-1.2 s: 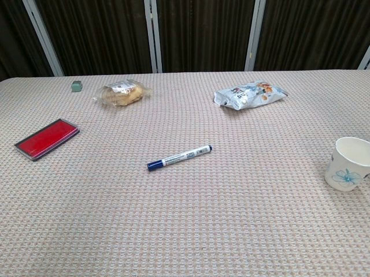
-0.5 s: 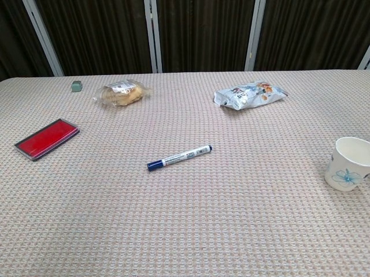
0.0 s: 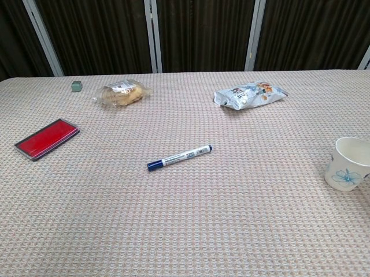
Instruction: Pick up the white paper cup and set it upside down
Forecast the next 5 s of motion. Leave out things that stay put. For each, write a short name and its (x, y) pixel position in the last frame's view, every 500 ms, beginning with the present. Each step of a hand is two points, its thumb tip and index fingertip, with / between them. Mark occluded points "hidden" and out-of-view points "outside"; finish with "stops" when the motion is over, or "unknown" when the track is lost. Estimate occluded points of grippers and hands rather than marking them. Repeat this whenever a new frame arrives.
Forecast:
white paper cup with flower print: (349, 164) (349, 164) (349, 164) (349, 164) (339, 147) (313, 123) (302, 130) (325, 134) (340, 132) stops
black and silver robot hand: outside (369, 153)/(345, 117) (367, 164)/(341, 128) (363, 171)/(342, 140) (349, 149)/(339, 127) (321, 124)/(317, 103) (310, 131)/(307, 111) (336, 141)/(330, 117) (353, 146)/(342, 109) (340, 147)/(330, 110) (331, 145)/(323, 119)

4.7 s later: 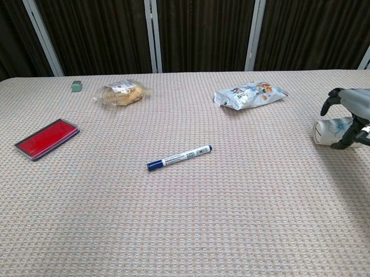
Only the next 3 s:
white paper cup with flower print: (341, 132) (341, 132) (322, 120) (308, 115) (302, 119) (314, 132) (319, 136)
black and silver robot hand: (332, 146)/(322, 115) (330, 145)/(324, 122) (313, 127)/(313, 107) (299, 115)/(306, 98) (293, 115)/(304, 99) (305, 127)/(319, 105) (322, 105)/(345, 70)

